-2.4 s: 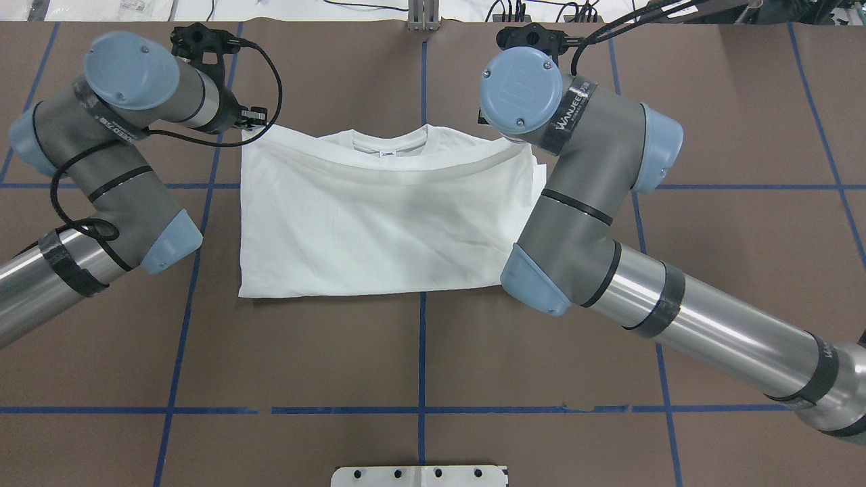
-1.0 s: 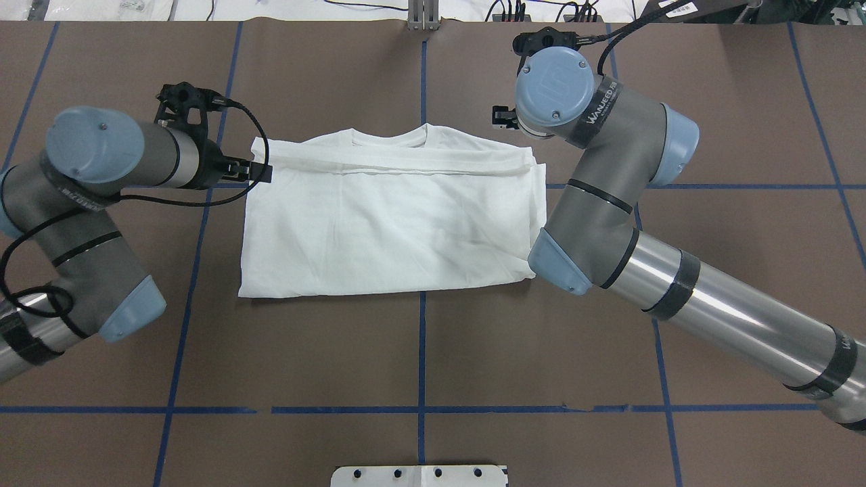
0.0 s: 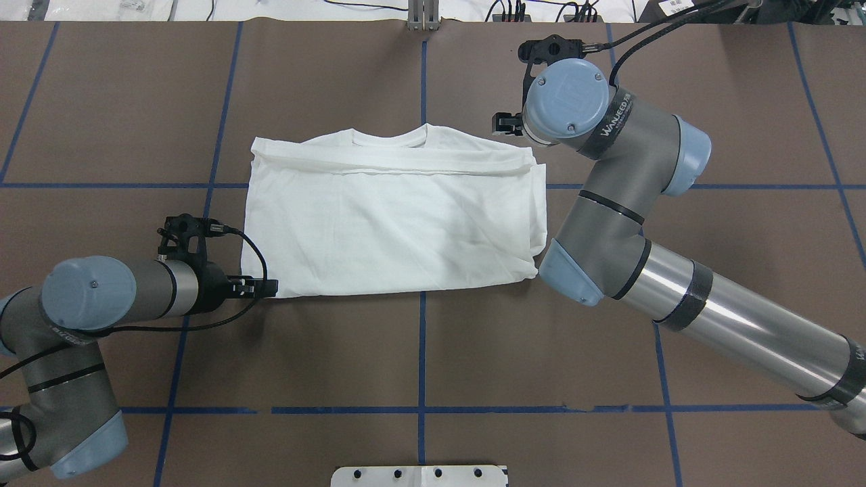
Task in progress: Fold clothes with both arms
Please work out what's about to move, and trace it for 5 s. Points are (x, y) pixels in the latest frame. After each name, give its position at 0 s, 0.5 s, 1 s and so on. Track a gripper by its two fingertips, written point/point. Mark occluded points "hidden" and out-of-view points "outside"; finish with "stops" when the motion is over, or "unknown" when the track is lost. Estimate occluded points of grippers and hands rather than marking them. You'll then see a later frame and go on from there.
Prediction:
white T-shirt: (391, 214) (391, 214) (390, 213) (349, 203) (317, 184) (311, 169) (309, 164) (309, 162) (309, 162) (309, 162) (316, 166)
robot's left gripper: (235, 280)/(277, 284) (261, 290)/(274, 291) (252, 284)/(253, 284) (185, 214)/(187, 214) (176, 109)/(178, 109) (205, 54)/(206, 54) (191, 61)/(225, 68) (178, 69)/(226, 79) stops
robot's right gripper: (511, 130)/(563, 129) (511, 130)/(563, 129) (510, 131)/(562, 131) (508, 133)/(560, 133) (501, 140)/(553, 140) (485, 153)/(536, 153) (436, 154)/(484, 159) (378, 156)/(419, 165) (385, 165)/(414, 170) (393, 170)/(417, 173) (396, 172)/(413, 174)

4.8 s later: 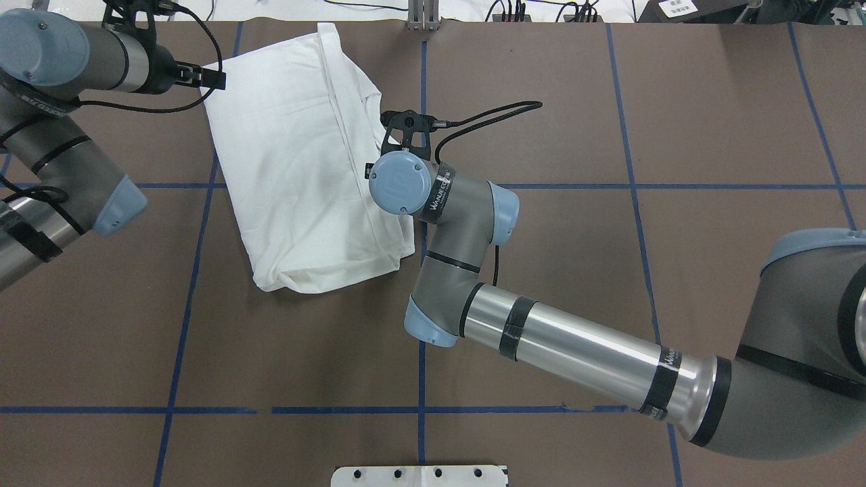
white T-shirt: (309, 162) (324, 171) (339, 180) (381, 208) (398, 222) stops
robot's right gripper: (395, 171)/(416, 174) (402, 172)/(404, 172) (407, 173)/(409, 173) (465, 225)/(467, 225) (474, 249)/(494, 249) (429, 208)/(481, 208) (413, 185)/(460, 180) (431, 197)/(477, 188) (437, 200)/(482, 191) (440, 202)/(484, 193) (446, 204)/(490, 194)

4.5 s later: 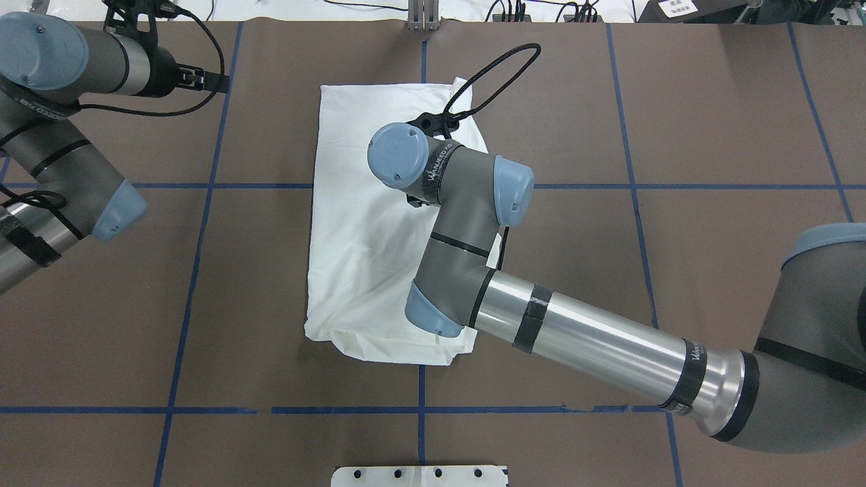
robot's right gripper: (439, 202)/(484, 192) (446, 204)/(490, 195) (465, 200)/(509, 188) (522, 207)/(567, 193) (510, 199)/(558, 184) (429, 213)/(478, 202) (398, 281)/(445, 267) (419, 316)/(451, 302) (430, 315)/(449, 306) (455, 311)/(455, 311) (492, 316)/(492, 316)

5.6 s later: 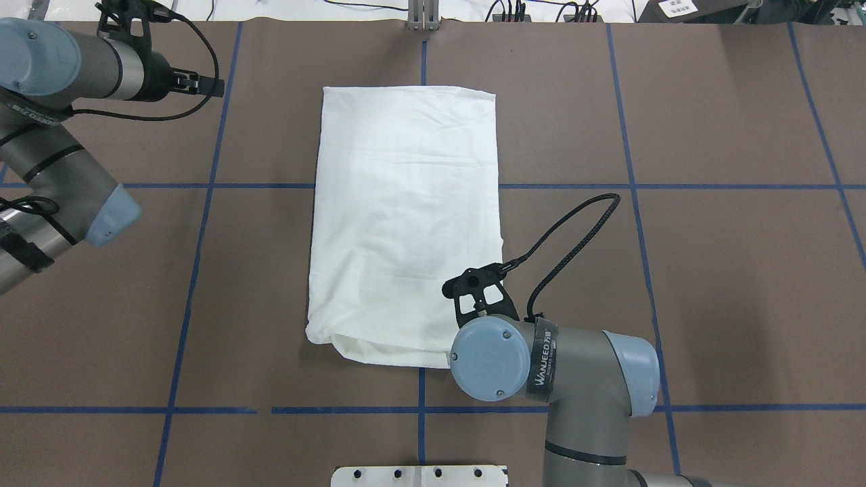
robot's left gripper: (175, 78)/(222, 88) (182, 98)/(228, 103) (216, 209)/(260, 206) (281, 303)/(324, 292) (301, 323)/(344, 312) (313, 328)/(345, 319) (333, 322)/(335, 322) stops
robot's right gripper: (490, 335)/(512, 327) (451, 310)/(505, 298) (462, 315)/(514, 320) (463, 323)/(513, 336) (463, 322)/(512, 336) (463, 323)/(512, 337) (460, 326)/(509, 341) (455, 338)/(495, 359) (464, 343)/(502, 365) (453, 333)/(490, 356) (456, 328)/(495, 351)

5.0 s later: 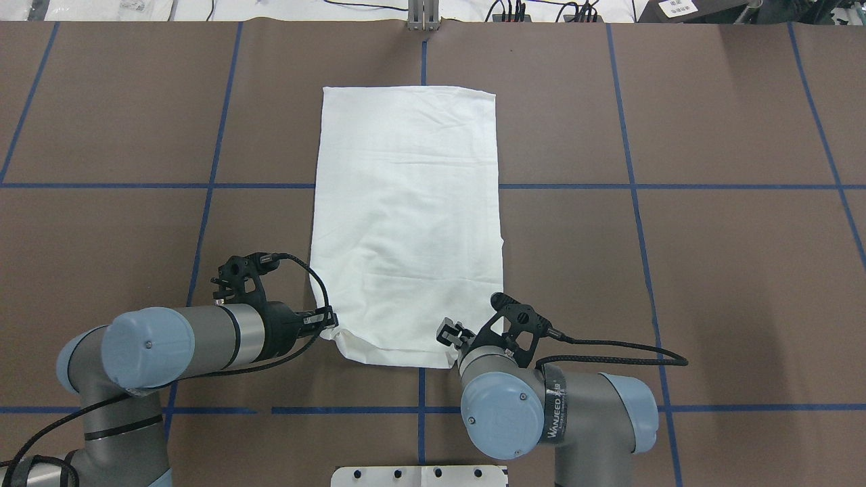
robot's right gripper: (457, 328)/(495, 351) (458, 333)/(498, 356) (458, 335)/(498, 358) (460, 336)/(501, 358) (462, 338)/(503, 360) (458, 337)/(498, 359) (456, 335)/(483, 350) (468, 339)/(470, 340) (461, 330)/(486, 343) (446, 327)/(492, 350) (439, 326)/(484, 349)

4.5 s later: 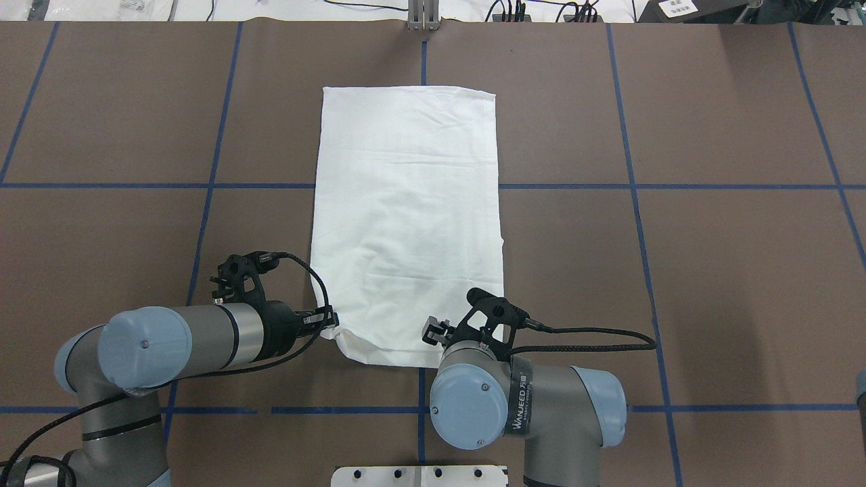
white T-shirt: (406, 225) (406, 225) (406, 225) (406, 225) (406, 240) (399, 274) (388, 270) (385, 252) (384, 248) stops
robot's left gripper: (336, 318)/(337, 318) (336, 318)/(337, 318) (336, 318)/(337, 318) (336, 318)/(338, 318) (344, 319)/(345, 319) (331, 343)/(333, 343) (322, 294)/(324, 294) (306, 225)/(307, 225) (313, 207)/(314, 206) (304, 197)/(311, 196) (262, 169)/(302, 171)
robot's right gripper: (446, 327)/(493, 350) (439, 326)/(485, 349) (443, 329)/(470, 344) (451, 333)/(453, 335) (456, 321)/(459, 323) (484, 341)/(487, 344) (456, 309)/(459, 311) (427, 229)/(430, 231) (415, 198)/(418, 199) (408, 190)/(427, 198) (380, 188)/(430, 205)

